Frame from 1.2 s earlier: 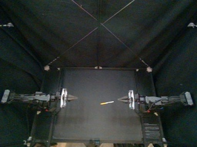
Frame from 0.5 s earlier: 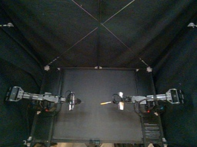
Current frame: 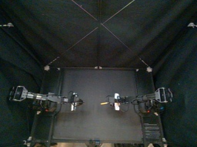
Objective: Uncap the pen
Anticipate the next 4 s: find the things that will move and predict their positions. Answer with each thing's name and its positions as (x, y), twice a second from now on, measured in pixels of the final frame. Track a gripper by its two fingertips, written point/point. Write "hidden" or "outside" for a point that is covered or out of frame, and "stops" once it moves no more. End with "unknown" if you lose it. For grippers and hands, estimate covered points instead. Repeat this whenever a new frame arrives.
white pen body: (109, 103) (109, 103) (108, 102) (103, 100) (99, 101) (97, 102) (97, 101) (97, 101) (100, 101)
orange pen cap: (103, 104) (103, 104) (103, 101) (98, 99) (93, 101) (92, 102) (91, 102) (91, 101) (88, 101)
robot's left gripper: (84, 102)/(84, 106) (85, 101)/(84, 108) (85, 101)/(84, 107) (88, 98)/(87, 105) (90, 98)/(90, 104) (92, 98)/(92, 105) (92, 99)/(92, 104) (91, 100)/(91, 103) (88, 100)/(88, 103)
robot's right gripper: (112, 108)/(112, 102) (113, 106)/(113, 101) (113, 105)/(113, 103) (107, 103)/(107, 101) (102, 104)/(102, 103) (101, 105)/(101, 104) (101, 105)/(101, 104) (102, 105)/(102, 104) (105, 104)/(105, 102)

